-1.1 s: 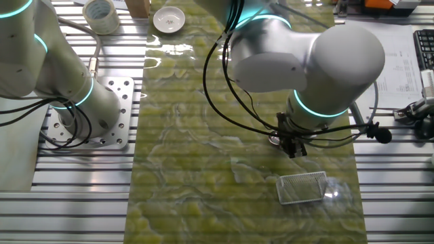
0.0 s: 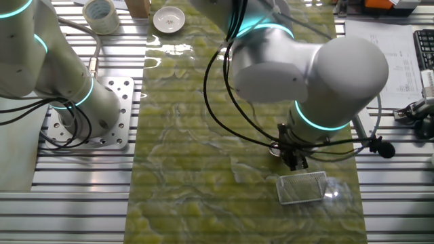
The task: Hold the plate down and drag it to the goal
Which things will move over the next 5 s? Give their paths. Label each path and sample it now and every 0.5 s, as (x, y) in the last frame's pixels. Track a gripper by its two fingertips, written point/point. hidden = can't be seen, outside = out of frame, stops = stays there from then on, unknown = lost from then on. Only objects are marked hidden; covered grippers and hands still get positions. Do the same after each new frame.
small round metal plate: (280, 147) (280, 150) (281, 153) (281, 154) (281, 155) (281, 156) (280, 157) (280, 159) stops
gripper: (284, 157)/(284, 158) (285, 162)/(285, 163) (285, 164)/(285, 164) (285, 164)/(286, 165) (285, 164)/(286, 165) (285, 165)/(285, 166) (285, 166)/(285, 167) (284, 163)/(286, 169) (285, 162)/(288, 169) (286, 162)/(288, 166) (287, 163)/(287, 163)

